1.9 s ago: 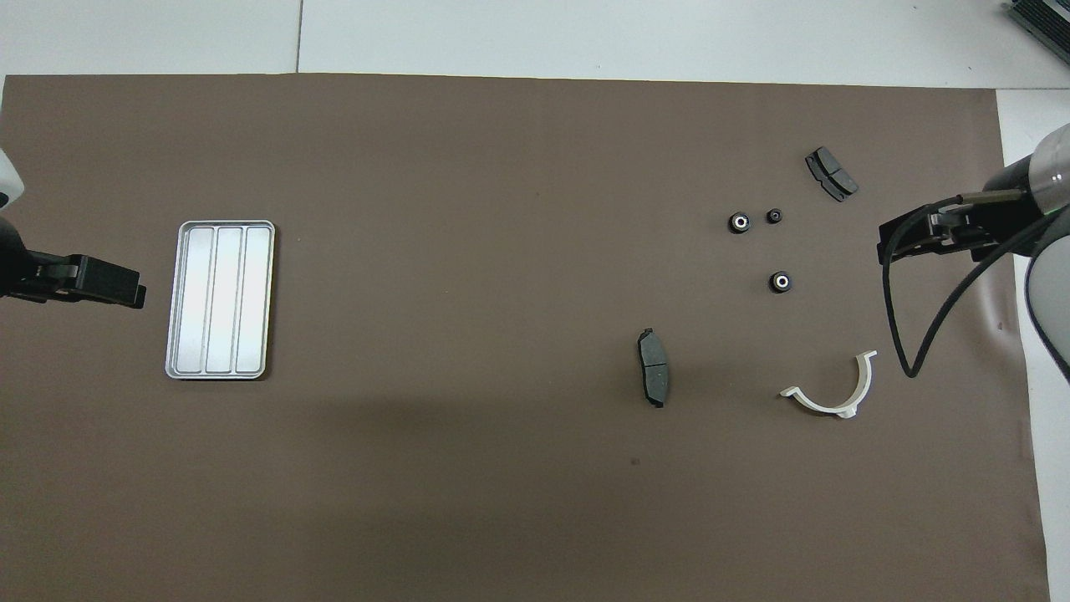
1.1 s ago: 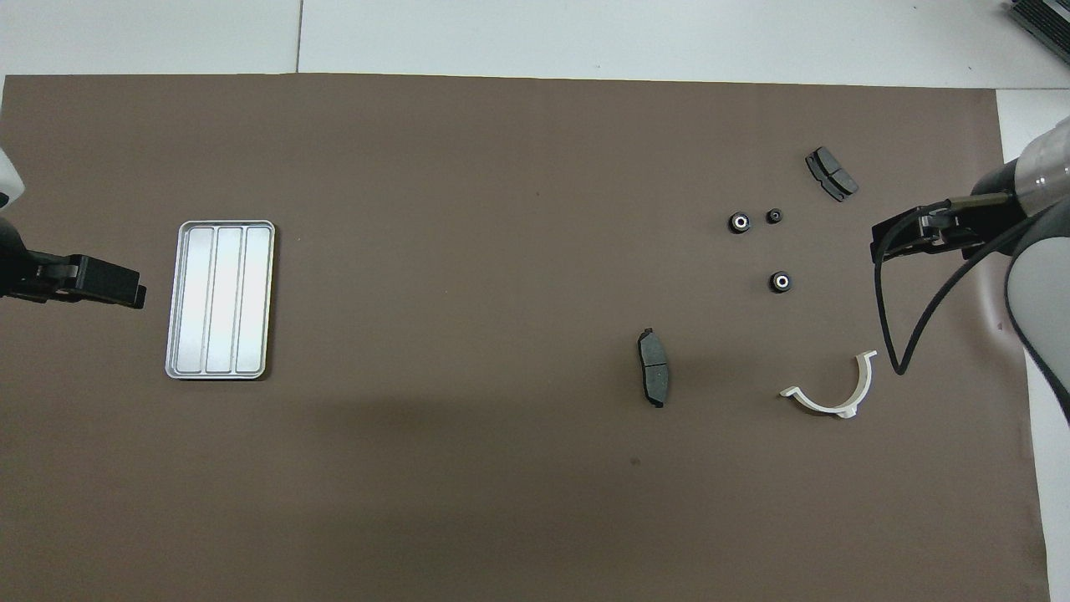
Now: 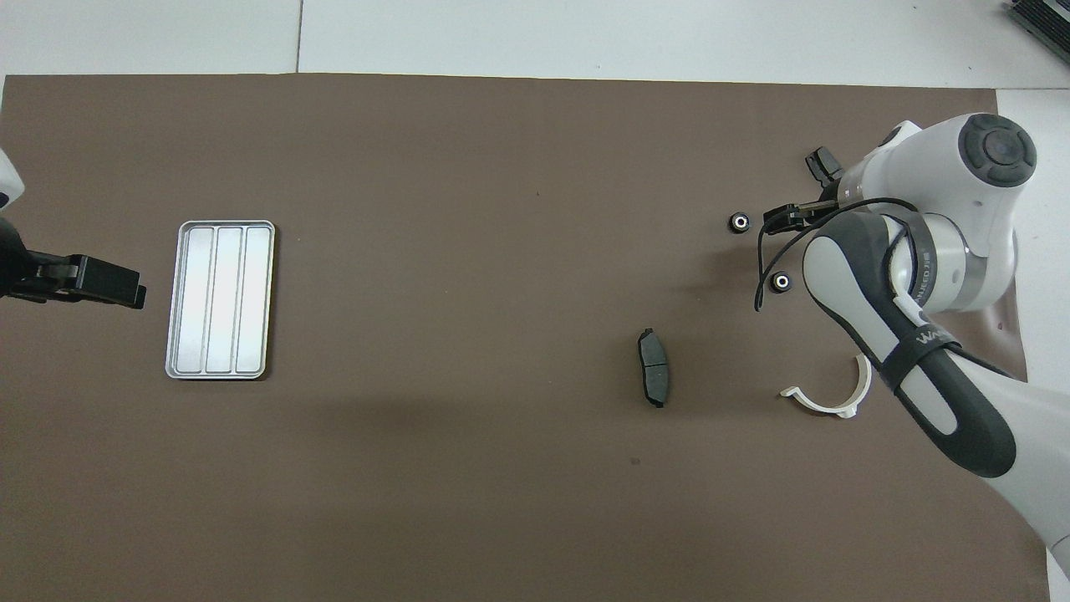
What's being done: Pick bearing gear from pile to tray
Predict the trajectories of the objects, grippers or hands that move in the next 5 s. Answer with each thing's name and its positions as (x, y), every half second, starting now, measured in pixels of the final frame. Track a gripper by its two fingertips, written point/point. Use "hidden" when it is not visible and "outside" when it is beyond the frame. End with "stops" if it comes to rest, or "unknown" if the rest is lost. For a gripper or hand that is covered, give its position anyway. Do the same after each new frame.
robot's right gripper: (832, 222)/(773, 227) (812, 211)/(759, 217) (799, 211)/(760, 217) (792, 211)/(762, 216) (787, 212)/(766, 215) (783, 212)/(770, 214) (783, 211)/(770, 213) (784, 207)/(770, 210) (732, 204)/(717, 207) (633, 229)/(618, 231) (555, 242)/(539, 243)

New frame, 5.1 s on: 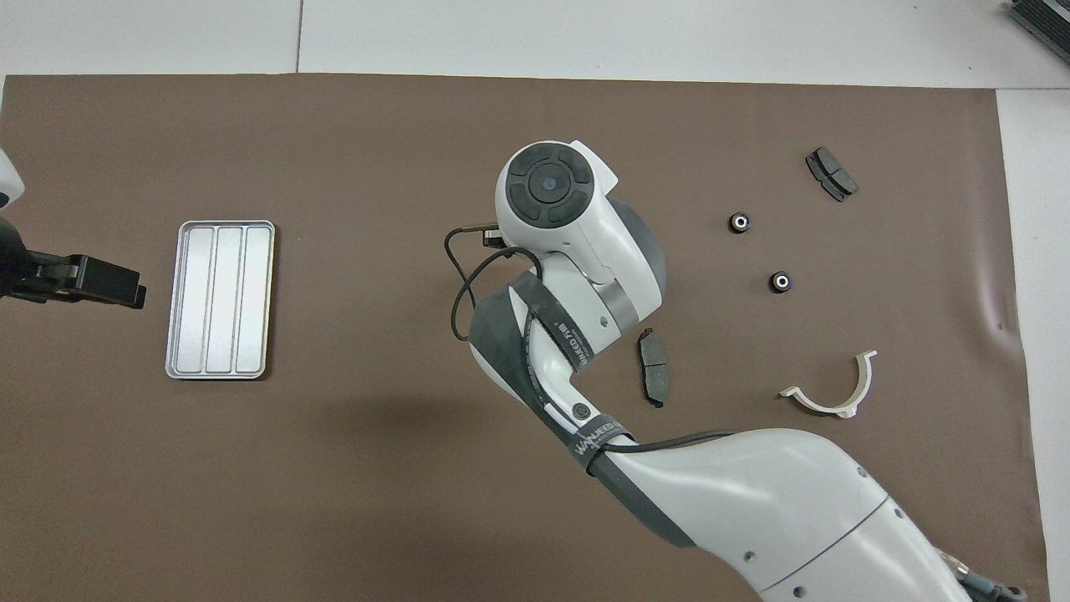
robot's left gripper: (133, 296)/(41, 291) (131, 296)/(39, 293) (136, 292)/(45, 289) (135, 291)/(45, 288) (147, 280)/(59, 280) (235, 265)/(158, 280) (391, 265)/(326, 286) (463, 278)/(408, 300) (464, 283)/(430, 297) (468, 292)/(439, 304) (464, 294)/(444, 302)
robot's right gripper: (545, 242)/(529, 243) (476, 270)/(460, 270) (423, 288)/(407, 289) (428, 293)/(407, 294) (450, 286)/(412, 286) (554, 222)/(518, 225) (693, 170)/(658, 173) (768, 184)/(732, 187) (755, 201)/(720, 203) (754, 213)/(721, 215) (755, 219)/(733, 220)

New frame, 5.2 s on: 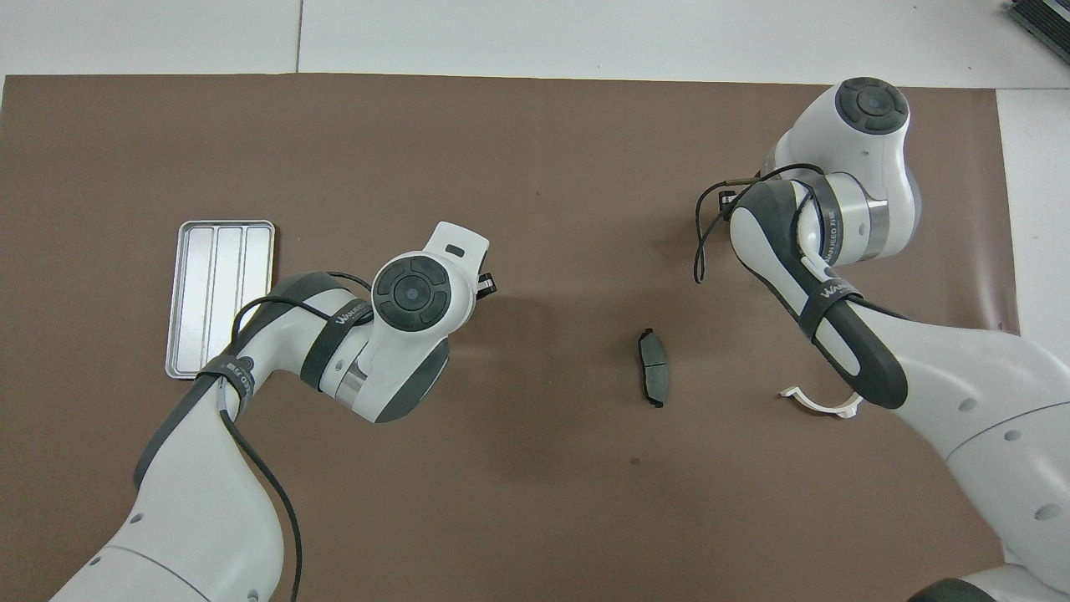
small black bearing gear: hidden hidden hidden (199, 244) (213, 258) (223, 264) (224, 264) hidden (224, 264) stops
robot's left gripper: (461, 295)/(447, 301) (449, 287)/(435, 293) (300, 238)/(284, 244) (181, 234)/(165, 239) (225, 253)/(210, 257) (234, 262)/(208, 268) (231, 234)/(167, 247) (343, 240)/(280, 259) (441, 282)/(385, 302) (443, 298)/(393, 320) (443, 306)/(406, 322)
robot's right gripper: (757, 220)/(736, 221) (765, 209)/(743, 210) (724, 195)/(701, 197) (562, 228)/(539, 228) (444, 285)/(420, 286) (427, 308)/(404, 310) (438, 304)/(401, 307) (495, 262)/(458, 265) (647, 194)/(609, 199) (783, 186)/(745, 192) (782, 232)/(746, 237)

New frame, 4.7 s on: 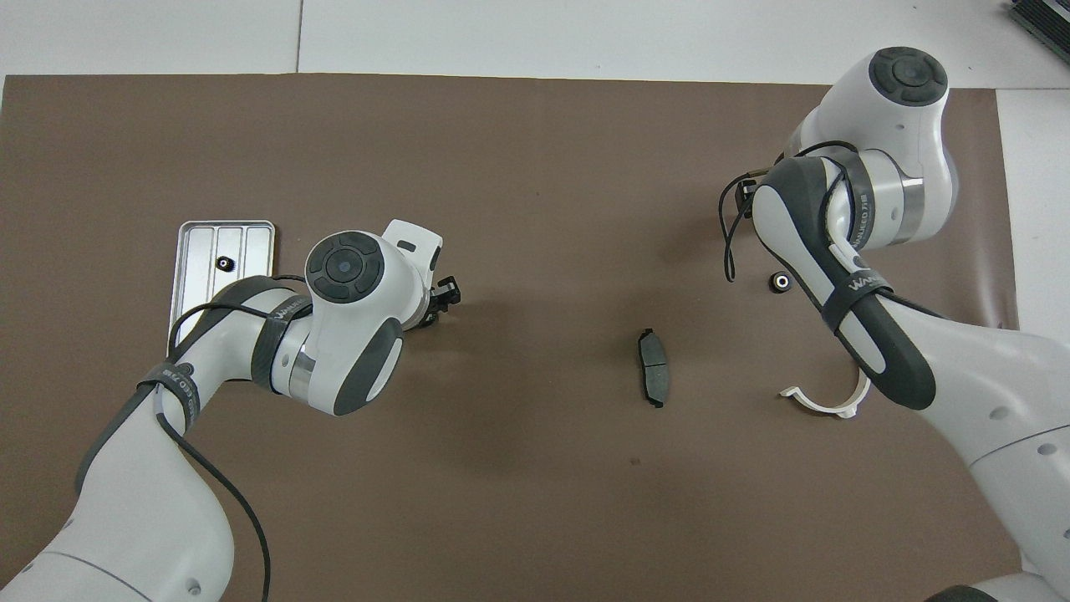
black bearing gear with silver centre: (425, 314) (425, 314) (425, 314) (364, 294) (212, 291) (224, 309) (236, 326) stops
robot's left gripper: (441, 302)/(400, 320) (441, 307)/(408, 322) (434, 310)/(415, 319) (380, 290)/(359, 299) (236, 284)/(213, 291) (236, 308)/(215, 314) (245, 322)/(219, 329) (243, 284)/(180, 296) (259, 259)/(187, 266) (271, 262)/(197, 267) (272, 265)/(198, 271)
robot's right gripper: (785, 203)/(748, 209) (781, 244)/(745, 249) (785, 256)/(749, 261) (796, 265)/(759, 270) (802, 276)/(766, 280) (801, 280)/(768, 283) (795, 285)/(773, 287) (795, 285)/(774, 287) (797, 251)/(775, 254) (689, 220)/(665, 222) (537, 235)/(513, 237)

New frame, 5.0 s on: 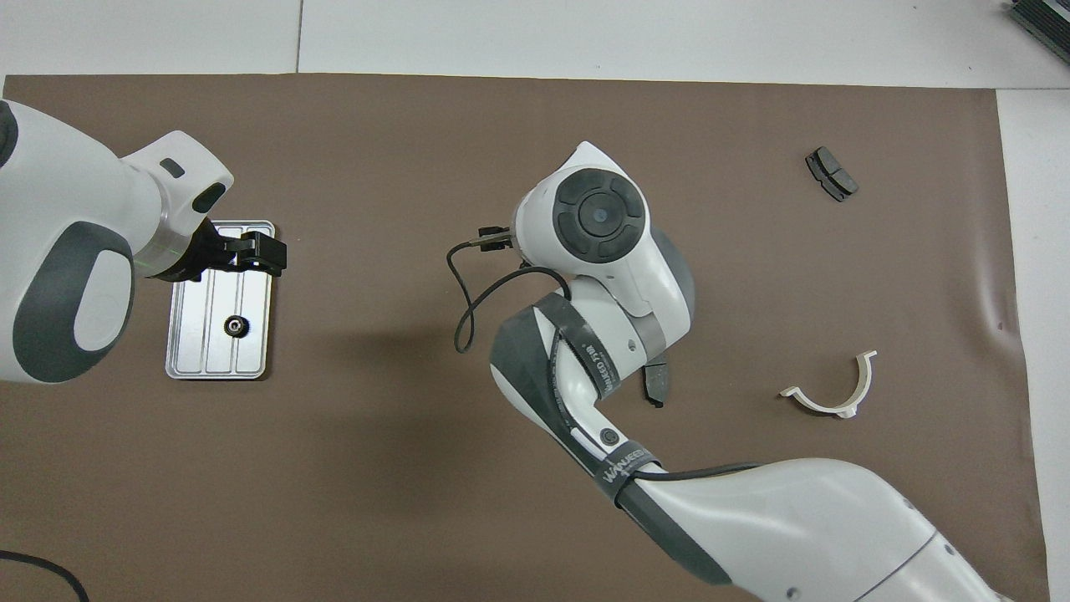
black bearing gear with silver centre: hidden hidden hidden (418, 278) (418, 278) (418, 278) (418, 278) (418, 278) (397, 267) (279, 258) (198, 285)
robot's left gripper: (272, 265)/(198, 271) (265, 261)/(190, 268) (280, 254)/(208, 265) (282, 249)/(212, 263) (371, 248)/(312, 275) (445, 261)/(394, 288) (433, 262)/(400, 279) (426, 264)/(405, 275) (421, 265)/(402, 275) (279, 231)/(256, 240) (186, 275)/(162, 281)
robot's right gripper: (537, 235)/(513, 237) (454, 259)/(432, 265) (423, 279)/(395, 286) (461, 268)/(419, 277) (624, 200)/(578, 209) (790, 204)/(727, 208) (884, 262)/(803, 263) (957, 288)/(865, 279) (975, 304)/(883, 292) (950, 318)/(858, 309) (927, 330)/(835, 318)

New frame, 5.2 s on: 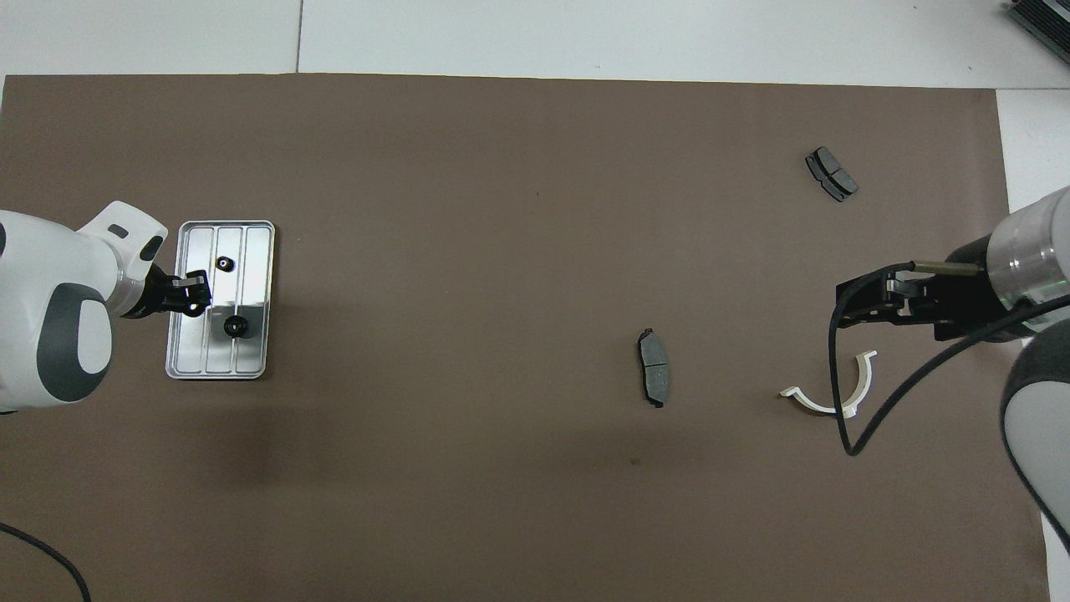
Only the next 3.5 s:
robot's left gripper: (200, 295)/(178, 301) (209, 314)/(187, 319) (203, 315)/(180, 320) (213, 300)/(153, 311) (197, 267)/(127, 268) (152, 261)/(65, 258) (126, 267)/(36, 267) (116, 280)/(23, 279)
robot's right gripper: (935, 329)/(843, 317) (941, 325)/(849, 318) (951, 320)/(859, 320) (964, 298)/(871, 298) (982, 297)/(888, 294) stops

